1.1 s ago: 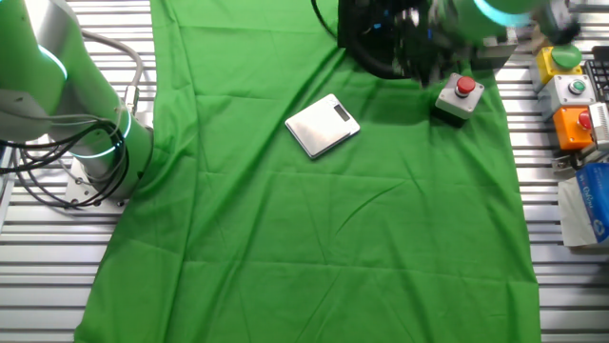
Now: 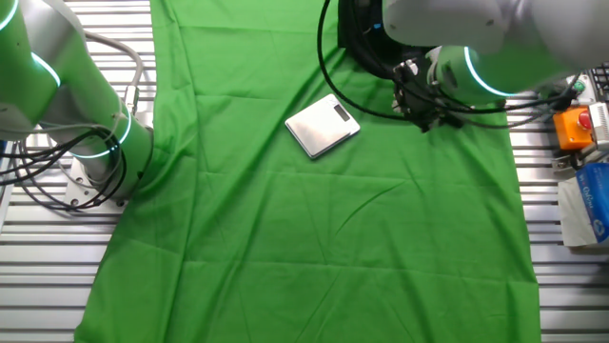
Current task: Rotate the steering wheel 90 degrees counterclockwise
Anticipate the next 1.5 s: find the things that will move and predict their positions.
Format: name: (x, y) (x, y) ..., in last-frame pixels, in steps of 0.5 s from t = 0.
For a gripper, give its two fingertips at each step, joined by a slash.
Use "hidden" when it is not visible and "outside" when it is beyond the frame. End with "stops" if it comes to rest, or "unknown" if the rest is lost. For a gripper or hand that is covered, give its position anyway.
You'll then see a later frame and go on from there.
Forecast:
gripper: (398, 107)/(398, 107) (399, 108)/(399, 108) (408, 146)/(408, 146) (411, 169)/(411, 169)

